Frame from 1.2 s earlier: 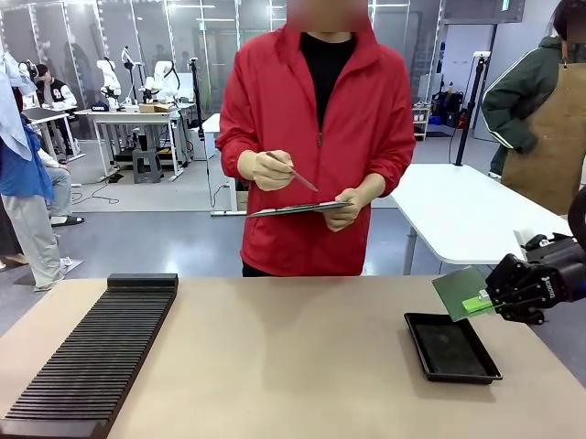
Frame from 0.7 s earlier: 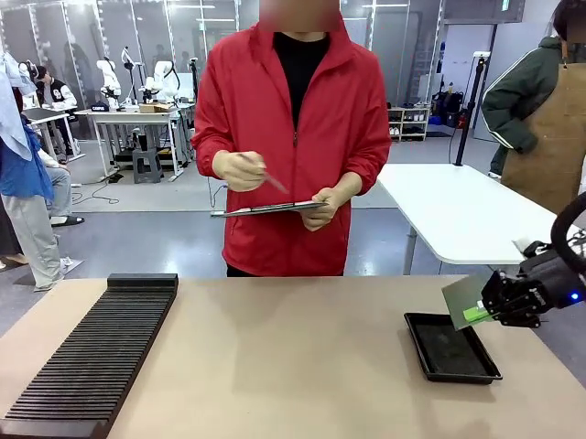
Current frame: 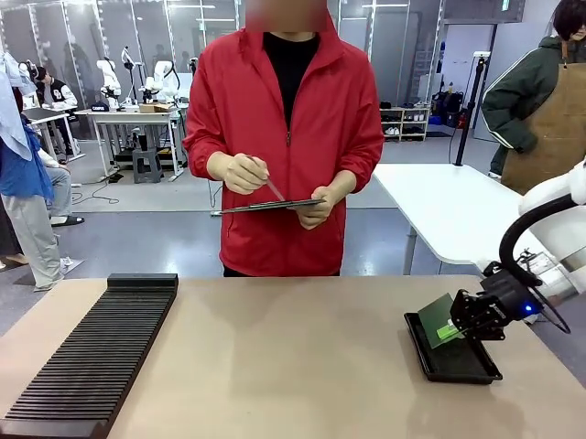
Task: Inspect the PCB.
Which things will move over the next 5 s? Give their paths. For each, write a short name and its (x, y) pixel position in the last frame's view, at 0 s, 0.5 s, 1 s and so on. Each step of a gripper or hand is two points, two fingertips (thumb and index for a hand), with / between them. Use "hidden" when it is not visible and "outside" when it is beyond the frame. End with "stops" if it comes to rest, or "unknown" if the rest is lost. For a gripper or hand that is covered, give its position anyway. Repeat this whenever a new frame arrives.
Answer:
green circuit board: (440, 321) (438, 333) (440, 337) (445, 341) (448, 343) (448, 347) stops
black clipboard: (271, 206) (277, 208) (282, 208) (283, 204) (287, 200) (297, 195) (310, 192) (292, 190) (280, 190) (271, 191) (271, 190)
thin pen: (266, 179) (266, 180) (277, 181) (264, 178) (271, 176) (290, 176) (302, 171) (283, 177) (270, 179) (261, 180) (262, 179)
hand on the left: (266, 173)/(267, 178) (264, 173)/(266, 179) (274, 173)/(277, 180) (265, 170)/(266, 178) (272, 169)/(273, 178) (288, 174)/(293, 176) (303, 165)/(306, 173) (285, 171)/(292, 174) (272, 173)/(280, 173) (262, 173)/(269, 172) (264, 172)/(270, 171)
hand on the right: (312, 196)/(295, 209) (316, 197)/(299, 210) (319, 197)/(302, 210) (321, 195)/(301, 208) (323, 194)/(302, 205) (334, 189)/(310, 201) (348, 183)/(321, 199) (337, 181)/(306, 196) (327, 182)/(296, 196) (320, 183)/(289, 197) (320, 183)/(290, 196)
robot's right gripper: (443, 339)/(442, 338) (440, 350)/(439, 350) (450, 358)/(431, 342) (461, 356)/(433, 336) (469, 354)/(431, 332) (480, 341)/(440, 320) (483, 338)/(442, 317) (483, 338)/(442, 317) (483, 338)/(442, 317) (488, 331)/(448, 306) (541, 322)/(511, 275)

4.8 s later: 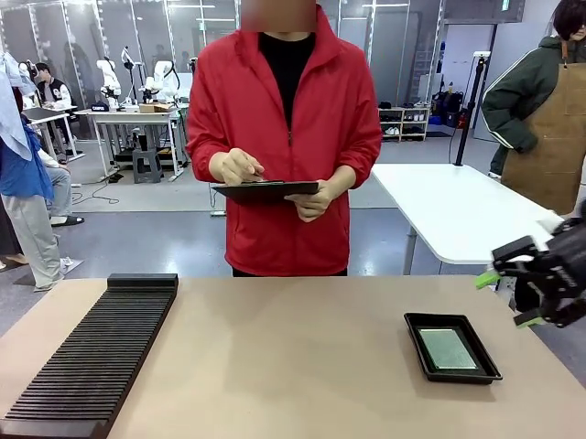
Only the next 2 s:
black clipboard: (266, 191) (278, 188) (291, 189) (303, 189) (309, 187)
thin pen: (255, 181) (272, 177) (284, 179) (297, 180) (305, 176)
hand on the left: (256, 173)/(263, 171) (275, 170)/(282, 170) (287, 174)/(295, 176) (281, 176)/(281, 189) (266, 173)/(251, 202)
hand on the right: (315, 184)/(285, 198) (327, 181)/(298, 194) (337, 181)/(308, 194) (347, 182)/(316, 195) (353, 184)/(320, 194)
robot's right gripper: (515, 323)/(479, 286) (579, 328)/(565, 270) outside stops

